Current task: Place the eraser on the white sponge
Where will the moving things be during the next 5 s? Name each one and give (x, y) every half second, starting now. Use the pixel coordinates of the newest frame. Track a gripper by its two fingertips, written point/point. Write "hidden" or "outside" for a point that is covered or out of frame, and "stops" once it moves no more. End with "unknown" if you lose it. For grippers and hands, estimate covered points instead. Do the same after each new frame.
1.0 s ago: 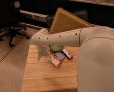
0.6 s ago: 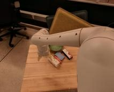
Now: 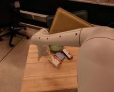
robot's right gripper: (39, 61)/(50, 60) (39, 61)/(50, 60) (40, 58)/(51, 57) (45, 52)/(55, 50) (45, 56)/(55, 51) (54, 52)/(62, 48) (56, 51)/(65, 47) (59, 53)/(67, 49) (63, 53)/(71, 49) (64, 54)/(72, 50) (65, 54)/(72, 50)

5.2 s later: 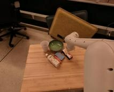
black and white eraser: (67, 54) (67, 54) (68, 54) (66, 53) (65, 53) (62, 53) (59, 55) (60, 56) stops
robot's right gripper: (65, 54)/(72, 50) (64, 55)/(71, 51) (65, 56)/(71, 53) (68, 54)/(69, 54) (67, 52)/(67, 52) (62, 54)/(62, 53) (59, 55)/(60, 55) (59, 57)/(61, 56) (59, 57)/(61, 56) (57, 59)/(63, 54) (56, 59)/(64, 53)

